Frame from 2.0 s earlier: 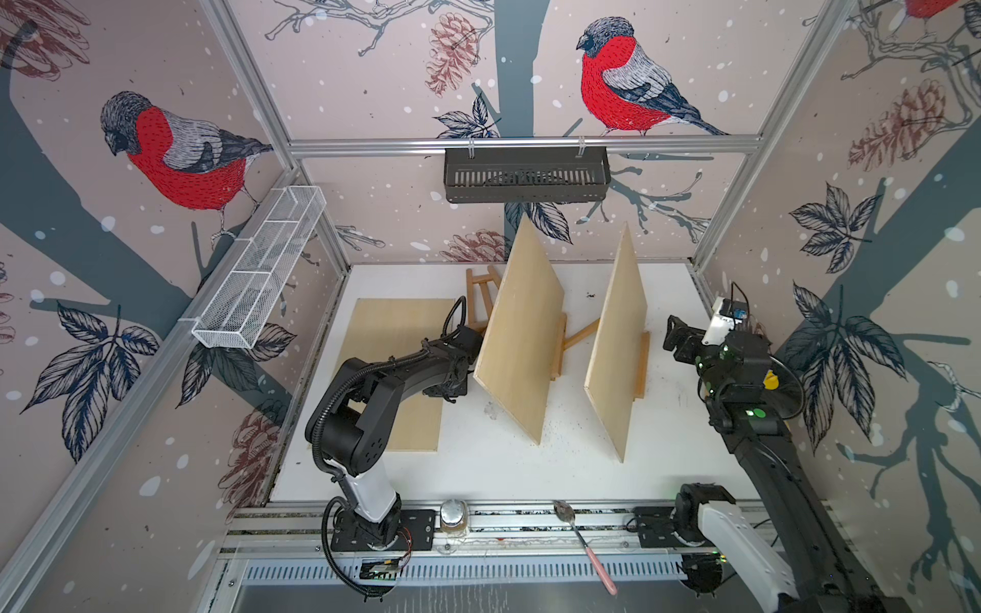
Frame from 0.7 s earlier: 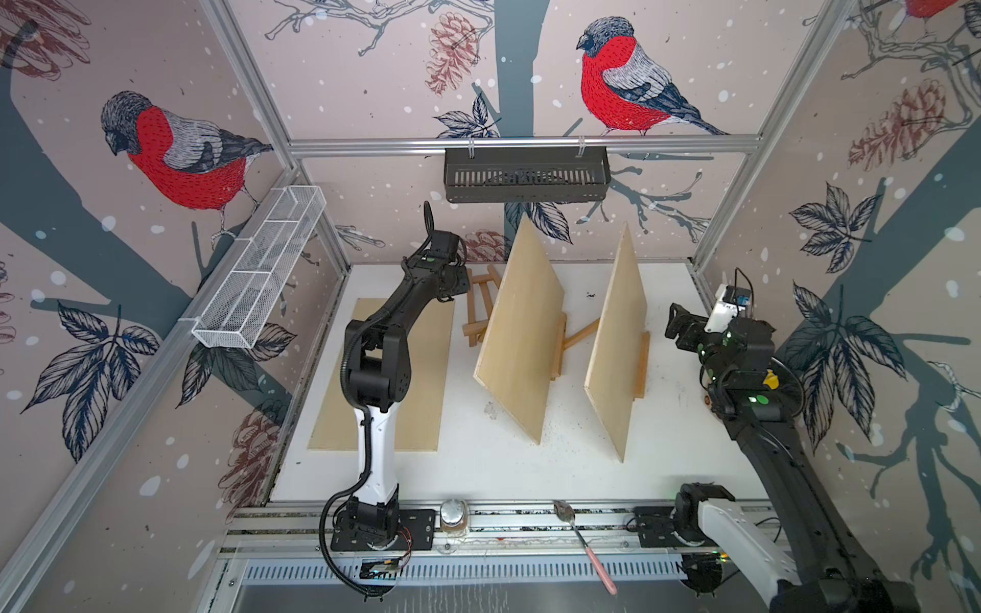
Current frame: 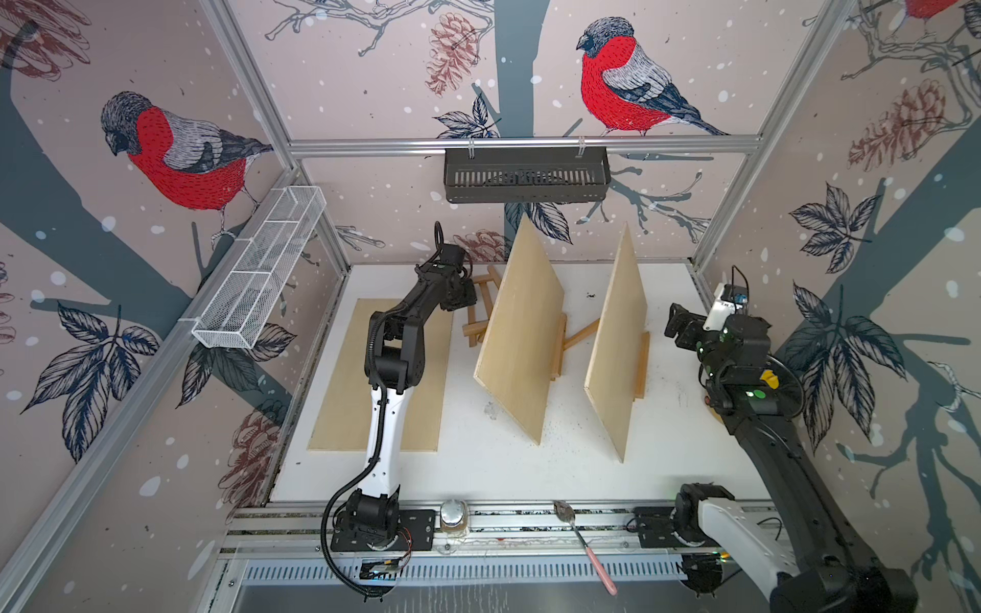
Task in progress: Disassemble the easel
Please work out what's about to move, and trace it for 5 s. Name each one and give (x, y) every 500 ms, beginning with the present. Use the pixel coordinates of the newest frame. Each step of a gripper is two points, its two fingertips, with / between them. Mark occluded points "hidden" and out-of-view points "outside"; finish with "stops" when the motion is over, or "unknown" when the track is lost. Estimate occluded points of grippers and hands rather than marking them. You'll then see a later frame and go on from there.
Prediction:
small wooden easel: (483, 305) (483, 305) (482, 304) (477, 282) (445, 267) (420, 266) (405, 269) (416, 273) (427, 274) (430, 274) (433, 323)
robot's left gripper: (461, 304)/(473, 300) (468, 306)/(478, 303) (467, 306)/(473, 305) (458, 279)/(465, 277) (407, 262)/(414, 260) (363, 268)/(373, 267) (356, 266)/(367, 265) (381, 270)/(392, 269) (390, 269)/(400, 269) stops
robot's right gripper: (674, 306)/(713, 316) (670, 308)/(709, 317) (669, 308)/(708, 318) (670, 308)/(709, 317) (671, 307)/(710, 317) (650, 278)/(688, 277) (508, 299)/(542, 266) (442, 286)/(480, 257) (439, 276)/(480, 255) (448, 270)/(472, 258) (465, 261)/(477, 255)

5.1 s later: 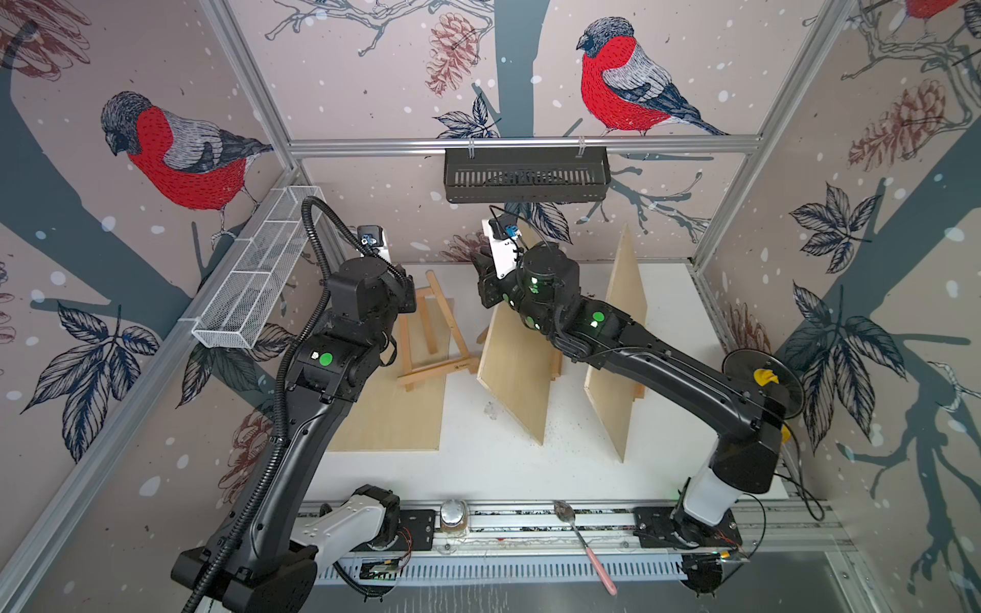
small wooden easel: (434, 336) (436, 349) (437, 351) (437, 351) (436, 351) (435, 352) (416, 346) (394, 316) (382, 281) (390, 278) (401, 289)
robot's left gripper: (383, 267)/(398, 266) (376, 272)/(392, 270) (389, 322)/(405, 320) (415, 343)/(429, 340) (427, 348)/(441, 344) (431, 350)/(435, 349) (405, 330)/(412, 327) (371, 284)/(380, 281) (354, 253)/(364, 250) (364, 252)/(373, 249) (374, 262)/(383, 260)
robot's right gripper: (470, 255)/(480, 250) (460, 250)/(484, 236) (469, 267)/(500, 244) (488, 276)/(521, 251) (506, 274)/(541, 251) (511, 272)/(546, 250) (506, 274)/(540, 252) (476, 301)/(503, 266) (460, 352)/(468, 304) (439, 357)/(442, 323) (427, 334)/(432, 304)

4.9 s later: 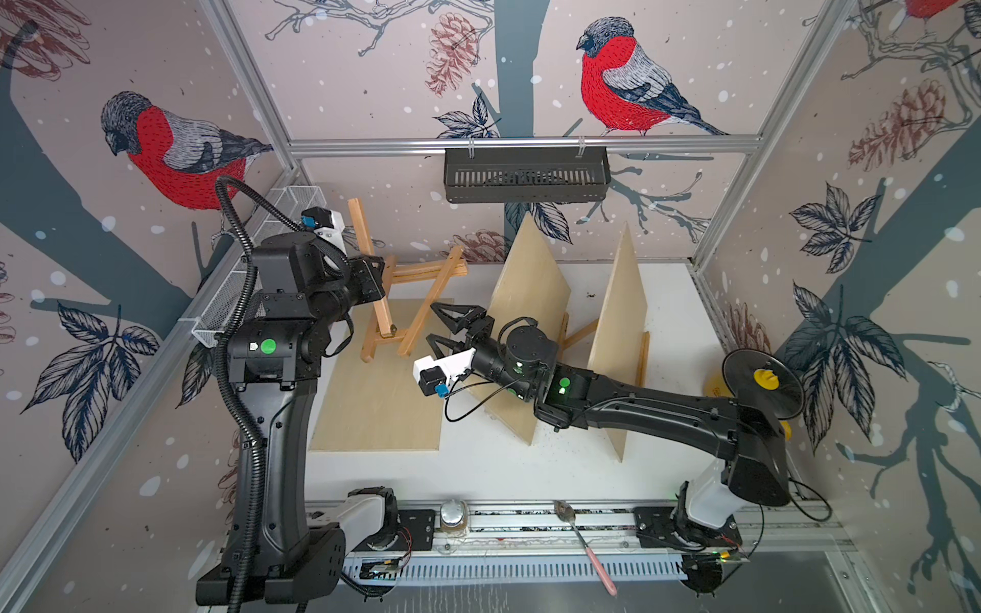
small wooden easel: (400, 288) (403, 292) (405, 293) (420, 278) (464, 230) (556, 220) (671, 248) (708, 266) (692, 278) (679, 284) (674, 282)
robot's left gripper: (372, 262)/(381, 259) (379, 259)/(387, 257) (383, 258)/(392, 257) (378, 248)/(402, 243) (316, 230)/(349, 223) (339, 244)/(367, 238) (364, 260)/(387, 255) (374, 271)/(396, 267) stops
robot's right gripper: (428, 336)/(433, 305) (421, 327)/(421, 306) (412, 326)/(411, 319) (420, 307)/(420, 299) (459, 249)/(463, 239) (637, 164)/(648, 158) (723, 218)/(732, 218) (714, 253)/(721, 254) (696, 266)/(702, 267) (678, 268)/(684, 268) (677, 281)/(694, 280)

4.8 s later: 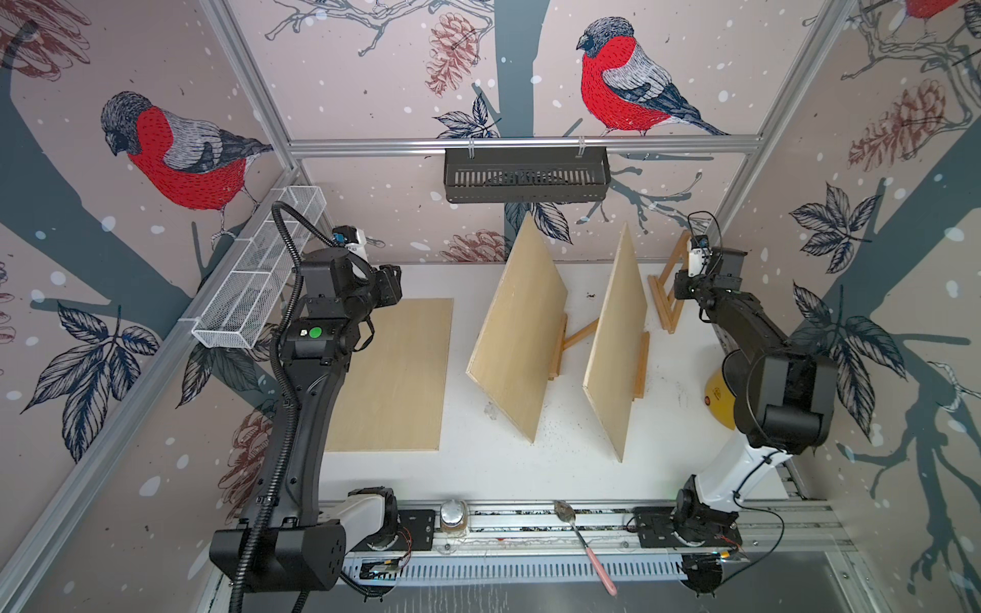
small wooden easel: (674, 284) (674, 279) (672, 280) (669, 280) (665, 280) (654, 283) (645, 287) stops
robot's left gripper: (377, 273)/(399, 268) (377, 273)/(399, 269) (377, 273)/(399, 269) (377, 273)/(399, 269) (377, 274)/(399, 270) (376, 274)/(398, 270) (377, 274)/(399, 270) (386, 276)/(403, 273) (429, 269)/(443, 269) (483, 263)/(493, 263) (506, 267)/(518, 268)
robot's right gripper: (678, 277)/(690, 277) (680, 280)/(694, 280) (692, 281)/(697, 282) (683, 284)/(686, 285) (684, 286)/(688, 288) (672, 314)/(675, 317) (671, 315)/(677, 319) (680, 281)/(692, 286) (654, 289)/(672, 291) (656, 280)/(679, 280) (651, 282)/(675, 282)

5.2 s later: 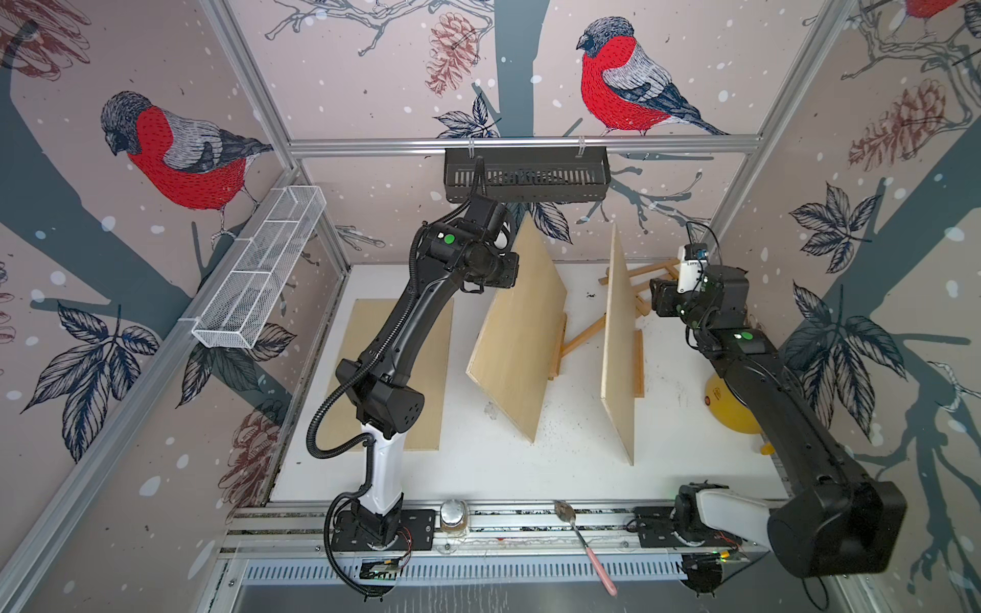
light plywood board: (520, 326) (523, 325) (517, 325) (484, 302) (435, 295) (411, 325) (403, 335) (399, 345) (403, 350) (419, 347) (427, 342)
small wooden easel: (530, 326) (530, 326) (523, 325) (507, 322) (507, 322) (507, 322) (507, 322) (507, 322) (509, 322) (516, 322) (518, 322)
robot's left gripper: (504, 276)/(514, 277) (516, 287)/(519, 287) (510, 287)/(513, 287) (476, 263)/(480, 263) (416, 259)/(420, 259) (401, 289)/(405, 288) (375, 304)/(379, 303) (382, 308)/(386, 308) (387, 314)/(390, 313) stops
robot's right gripper: (651, 282)/(676, 282) (649, 282)/(675, 282) (646, 284)/(671, 283) (643, 283)/(668, 282) (639, 282)/(663, 281) (636, 283)/(660, 282) (629, 285)/(653, 283) (624, 286)/(647, 284) stops

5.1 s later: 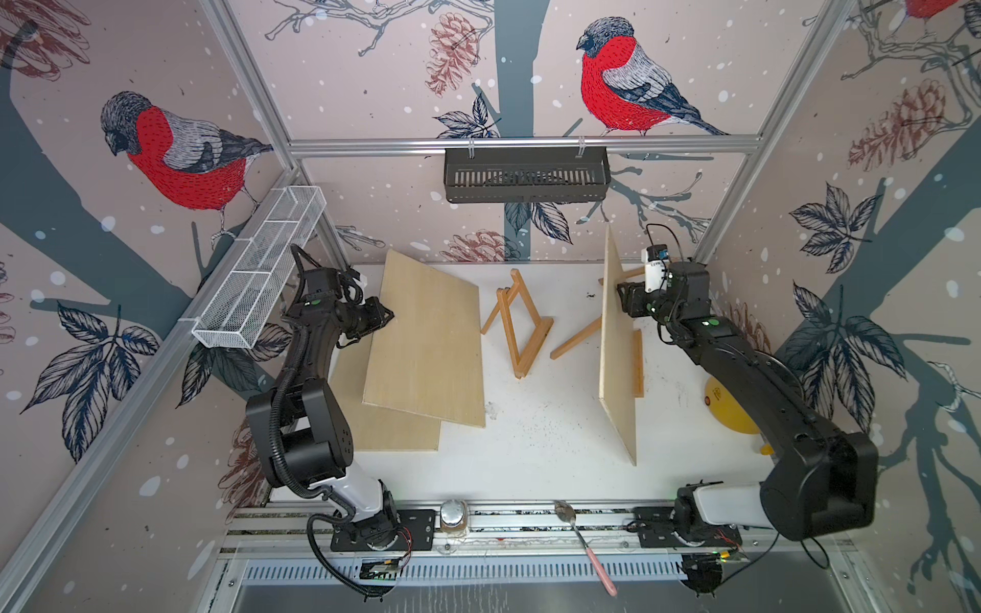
light plywood board: (428, 340) (443, 340) (458, 351) stops
small wooden easel: (518, 322) (529, 323) (537, 322) stops
robot's left gripper: (385, 321)/(391, 318) (397, 333)/(403, 329) (405, 354)/(412, 349) (329, 373)/(338, 371) (357, 332)/(365, 330) (386, 322)/(393, 319) (394, 322)/(401, 320) (425, 337)/(431, 336) (468, 340)/(475, 339) (493, 321)/(501, 320) (496, 312)/(502, 310)
robot's right gripper: (617, 287)/(641, 285) (616, 289)/(640, 286) (612, 291)/(634, 289) (605, 291)/(628, 287) (614, 276)/(641, 269) (539, 312)/(561, 289) (483, 401)/(502, 369) (490, 384)/(506, 359) (540, 315)/(566, 294) (653, 246)/(693, 240) (650, 252)/(681, 249)

